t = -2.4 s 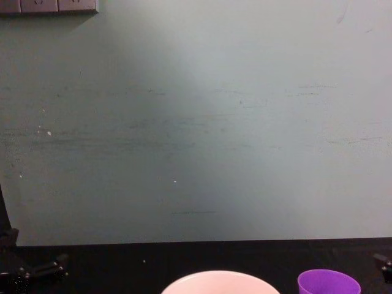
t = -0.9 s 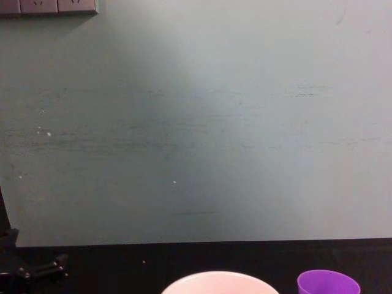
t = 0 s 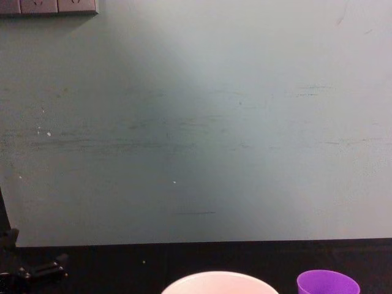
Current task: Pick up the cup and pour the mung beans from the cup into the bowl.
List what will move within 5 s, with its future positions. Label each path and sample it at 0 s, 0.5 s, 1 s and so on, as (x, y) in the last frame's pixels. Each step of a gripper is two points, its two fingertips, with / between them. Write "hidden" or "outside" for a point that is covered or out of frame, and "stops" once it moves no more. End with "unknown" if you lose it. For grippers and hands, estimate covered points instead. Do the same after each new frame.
purple plastic cup: (329, 285) (329, 285) (328, 285) (329, 284) (339, 275) (361, 223) (367, 186) (368, 174) stops
right gripper: outside (309, 293)/(343, 280) (302, 293)/(336, 280) (300, 293)/(333, 281) (309, 278)/(342, 262) (329, 211)/(361, 201) (334, 171)/(366, 165) (334, 160)/(366, 154) stops

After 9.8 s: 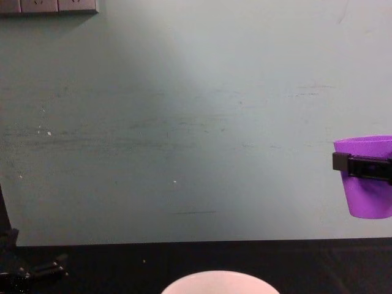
purple plastic cup: (368, 176) (368, 176) (368, 176) (368, 176) (368, 176) (368, 176) (368, 176) (368, 176) (367, 175) (337, 171) (306, 188)
right gripper: (334, 161)/(366, 156) (334, 161)/(366, 156) (334, 161)/(366, 156) (334, 161)/(366, 156) (334, 161)/(366, 156) (334, 161)/(366, 156) (334, 161)/(366, 156) (334, 161)/(366, 156) (334, 160)/(366, 154) (304, 159)/(335, 152) (276, 193)/(302, 165)

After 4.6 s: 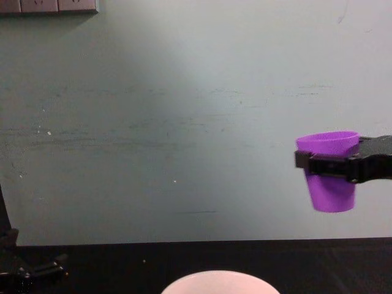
purple plastic cup: (330, 170) (300, 193) (281, 210) (278, 218) (275, 227) (273, 234) (271, 241) (273, 245) (277, 240) (275, 232) (275, 228)
mung beans: hidden hidden hidden hidden hidden (278, 243) (274, 252) (269, 261) (267, 262) (261, 260) hidden
right gripper: (296, 159)/(327, 152) (271, 202)/(296, 169) (256, 231)/(273, 182) (257, 242)/(265, 189) (258, 252)/(256, 196) (260, 260)/(250, 204) (262, 267)/(247, 212) (265, 272)/(246, 218) (268, 267)/(247, 216) (266, 261)/(241, 212) (267, 258)/(239, 212)

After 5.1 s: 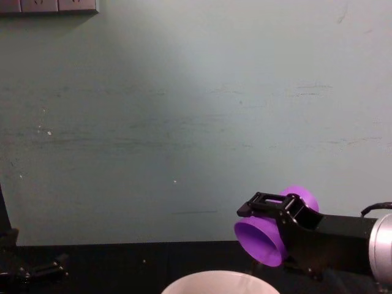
purple plastic cup: (275, 227) (279, 229) (283, 230) (311, 217) (333, 252) (333, 272) (323, 277) (318, 279) (315, 281) (318, 281) (320, 282)
right gripper: (267, 257)/(239, 212) (271, 256)/(248, 206) (275, 254)/(258, 201) (285, 237)/(305, 187) (305, 258)/(333, 231) (304, 275)/(335, 255) (294, 282)/(324, 260) (289, 283)/(320, 259) (285, 284)/(318, 257) (295, 261)/(331, 238) (305, 239)/(343, 218)

